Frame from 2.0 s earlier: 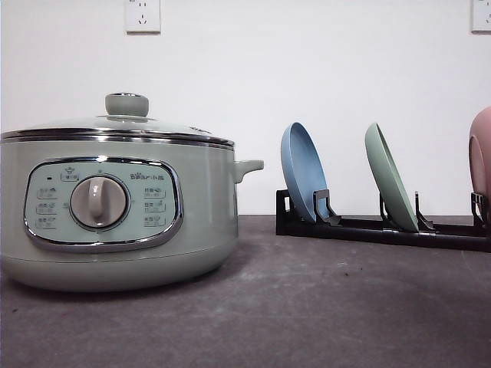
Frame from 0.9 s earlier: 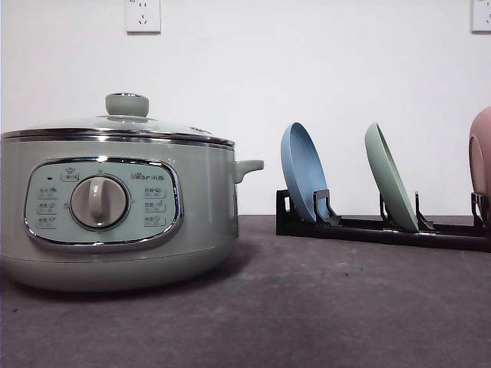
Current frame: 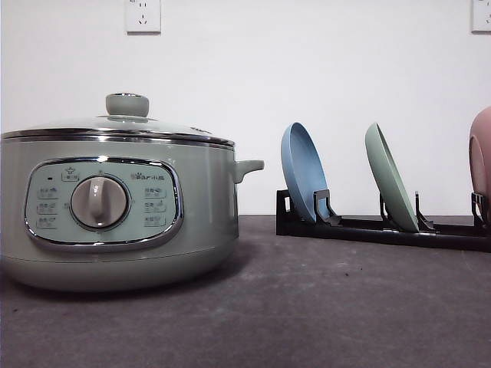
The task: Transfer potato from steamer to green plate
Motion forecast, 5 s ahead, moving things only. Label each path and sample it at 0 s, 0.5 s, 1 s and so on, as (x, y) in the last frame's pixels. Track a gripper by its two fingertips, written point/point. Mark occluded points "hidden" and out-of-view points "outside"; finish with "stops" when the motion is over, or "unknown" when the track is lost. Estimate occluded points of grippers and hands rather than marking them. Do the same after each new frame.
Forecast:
green plate: (392, 177) (392, 177) (392, 177) (392, 177) (392, 177) (392, 177) (392, 177) (399, 138) (406, 99) (413, 60) (398, 145)
robot's right gripper: outside outside outside (379, 30)/(410, 49) (352, 99)/(382, 113) (357, 128)/(371, 134) (363, 141)/(364, 141) (356, 127)/(356, 127) (349, 27)/(350, 27) (357, 10)/(357, 11) (348, 106)/(348, 106)

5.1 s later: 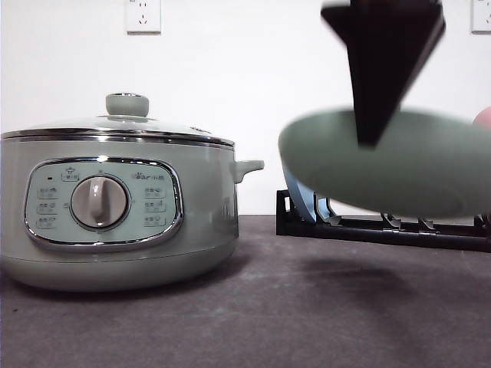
green plate: (395, 163) (380, 252) (379, 277) (380, 286) (381, 295) stops
robot's left gripper: outside outside outside outside outside outside outside outside (132, 77)/(170, 60) (138, 126)/(176, 116) (144, 140)/(176, 132)
robot's right gripper: (353, 137)/(353, 137) (336, 258)/(336, 258) (350, 351)/(354, 338) (340, 322)/(353, 293) outside/(308, 3) outside outside outside outside outside outside

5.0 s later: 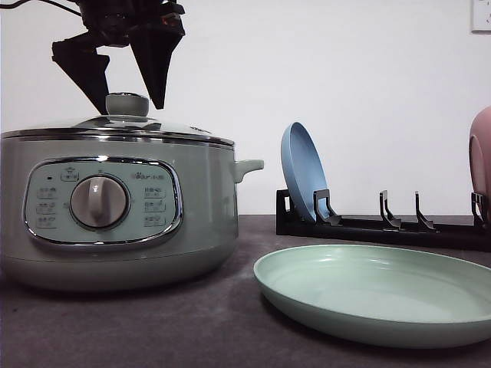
glass steamer lid with knob: (118, 126) (118, 126) (117, 121) (77, 58) (9, 34) (2, 36) stops
robot's left gripper: (144, 140)/(176, 132) (150, 139)/(162, 136) (154, 134)/(154, 134) (104, 51)/(104, 51) (4, 22)/(4, 22) outside stops
robot's right gripper: outside outside outside outside outside outside/(234, 0) (109, 45)/(151, 75) (86, 143)/(134, 158) (90, 189)/(138, 195) (111, 213)/(132, 215) (116, 92)/(132, 97)

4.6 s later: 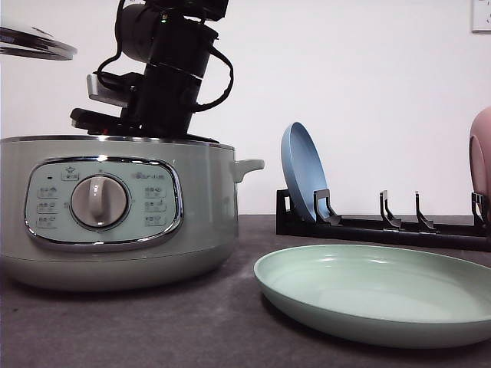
glass steamer lid with knob: (2, 38) (2, 36) (3, 35) (19, 26) (42, 20) (56, 17) (66, 15) (79, 16) (107, 61) (115, 97) (118, 114)
orange-brown potato: hidden hidden hidden hidden (385, 109) (377, 232) (374, 269) stops
robot's left gripper: outside outside outside (27, 21)/(27, 21) (63, 15)/(63, 15) (79, 11)/(79, 11) (82, 10)/(82, 10) (98, 6)/(98, 6) (134, 56)/(134, 56) (150, 100)/(150, 100) (156, 119)/(156, 119)
robot's right gripper: (113, 212)/(130, 214) (131, 51)/(146, 58) outside outside (347, 114)/(360, 121) (343, 240)/(361, 243) (334, 277)/(377, 280) (327, 173)/(376, 184) outside/(391, 11) outside outside

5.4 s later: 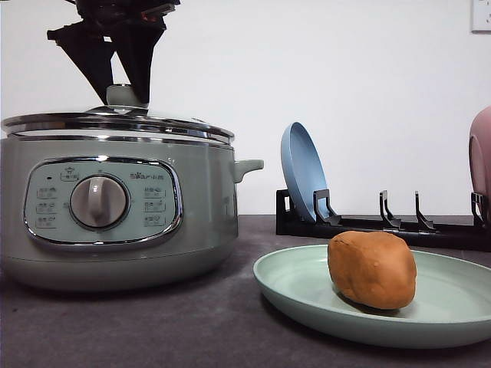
robot's left gripper: (156, 127)/(156, 127) (155, 127)/(155, 127) (156, 136)/(156, 136) (143, 133)/(176, 125) (128, 22)/outside outside outside outside outside outside outside

